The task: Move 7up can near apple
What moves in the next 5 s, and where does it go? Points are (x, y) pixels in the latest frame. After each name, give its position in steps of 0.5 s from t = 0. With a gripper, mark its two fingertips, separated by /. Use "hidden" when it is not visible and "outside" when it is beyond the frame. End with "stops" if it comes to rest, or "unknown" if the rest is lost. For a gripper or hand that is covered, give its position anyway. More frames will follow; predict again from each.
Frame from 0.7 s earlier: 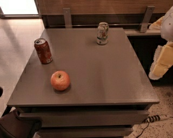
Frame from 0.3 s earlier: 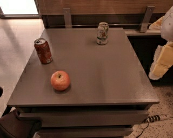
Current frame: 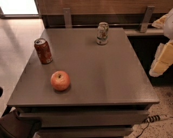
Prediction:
robot gripper: (153, 75)/(152, 25) (156, 69)/(166, 22) (153, 54)/(172, 13) (147, 37)/(172, 3) (140, 34)/(166, 4) (131, 34)/(153, 8) (117, 36)/(135, 15) (109, 38)/(124, 20) (103, 39)/(117, 23) (99, 38)/(111, 24) (98, 34)/(106, 26)

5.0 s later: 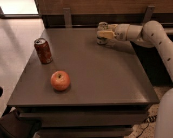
white and green 7up can: (103, 33) (102, 33) (102, 33) (101, 32) (103, 27) (104, 27) (101, 34) (97, 48) (91, 65) (89, 67) (89, 67)
robot gripper: (98, 34)/(106, 26) (98, 33)/(105, 26) (97, 33)/(105, 26) (97, 32)/(105, 25) (99, 27)/(106, 19) (99, 27)/(108, 18) (96, 35)/(105, 25) (90, 49)/(100, 37) (84, 67)/(95, 54) (83, 69)/(94, 55) (82, 68)/(93, 55)

